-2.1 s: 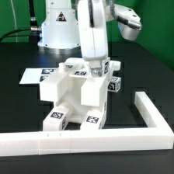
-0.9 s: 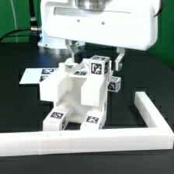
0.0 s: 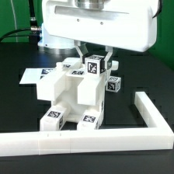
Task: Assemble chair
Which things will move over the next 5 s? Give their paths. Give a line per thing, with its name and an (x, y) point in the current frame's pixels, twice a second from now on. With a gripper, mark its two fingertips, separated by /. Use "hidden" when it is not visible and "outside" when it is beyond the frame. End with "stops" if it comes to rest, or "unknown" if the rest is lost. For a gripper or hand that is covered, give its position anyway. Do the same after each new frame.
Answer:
white chair assembly: (77, 91) (78, 91) (79, 91) (82, 91) (86, 90) (89, 90) (90, 90) (90, 90) (90, 90) (90, 90) (94, 90)
white tagged cube nut: (95, 66) (97, 66) (99, 67) (101, 67) (103, 68) (105, 68) stops
gripper: (90, 64)/(103, 67) (92, 63)/(101, 68) (96, 64)/(100, 69) (102, 64)/(99, 69) (107, 64)/(101, 70) (109, 64)/(102, 71) (102, 61)/(108, 73) (94, 62)/(116, 71) (90, 64)/(122, 70) (98, 66)/(113, 68) (99, 66)/(112, 69)

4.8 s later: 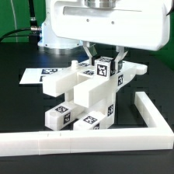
white chair assembly: (90, 90) (99, 90) (102, 89) stops
gripper: (99, 66)/(113, 68) (101, 65)/(111, 69) (101, 64)/(113, 71) (106, 50)/(128, 58) (114, 45)/(139, 50) (120, 40)/(147, 44) (121, 43)/(154, 42) (121, 46)/(151, 42) (117, 47)/(145, 44) (115, 48)/(143, 46) (108, 54)/(134, 53)

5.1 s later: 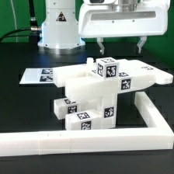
white tagged cube nut: hidden hidden hidden hidden hidden hidden hidden hidden hidden (104, 65) (100, 57)
gripper: (108, 54)/(134, 53) (104, 59)/(130, 59) (101, 69)/(127, 70) (100, 73)/(125, 75) (96, 79)/(121, 82) (95, 81)/(120, 84) (94, 82)/(119, 85) (101, 83)/(112, 84) (101, 82)/(112, 83) (98, 63)/(109, 63) (99, 54)/(110, 54)

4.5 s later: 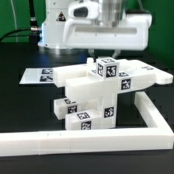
white chair assembly: (103, 89) (103, 89) (103, 89) (103, 89) (103, 89) (103, 89) (102, 89) (101, 89) (101, 90) (100, 90) (99, 90)
white tagged cube nut: (104, 65) (100, 57) (95, 48) (92, 44) (89, 45) (88, 48) (87, 52) (87, 55) (86, 56) (85, 56) (84, 56)
gripper: (98, 63)/(109, 63) (99, 54)/(110, 54) (89, 47)/(102, 46) (84, 45)/(97, 44) (79, 46)/(93, 44) (79, 48)/(93, 47) (79, 53)/(93, 52) (77, 56)/(91, 55) stops

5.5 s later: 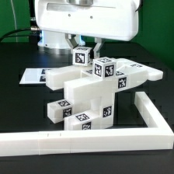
white chair assembly: (98, 89) (96, 89) (94, 89) (94, 89) (94, 89) (94, 89) (94, 89) (92, 89) (92, 89) stops
white tagged cube nut: (104, 68) (102, 67) (99, 68) (98, 68) (98, 68) (98, 68) (98, 68) (97, 68) (96, 68) (96, 68) (95, 68)
white tagged cube nut: (82, 56) (81, 56) (81, 55) (81, 55) (81, 55) (81, 55) (81, 55) (79, 56) (79, 56) stops
gripper: (79, 55)/(92, 57) (81, 55)/(92, 58) (80, 54)/(95, 60) (74, 53)/(100, 60) (69, 56)/(100, 58) (64, 59)/(95, 56) (62, 59)/(91, 54) (70, 58)/(83, 56) (70, 57)/(84, 57) (73, 57)/(86, 58) (75, 56)/(86, 59)

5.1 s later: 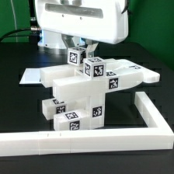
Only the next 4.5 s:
gripper: (75, 56)/(86, 59) (70, 55)/(91, 60) (63, 56)/(95, 59) (62, 58)/(94, 57) (63, 59)/(92, 56) (71, 58)/(84, 57) (71, 58)/(85, 58) (74, 57)/(87, 59) (77, 57)/(86, 60) (80, 57)/(84, 61)

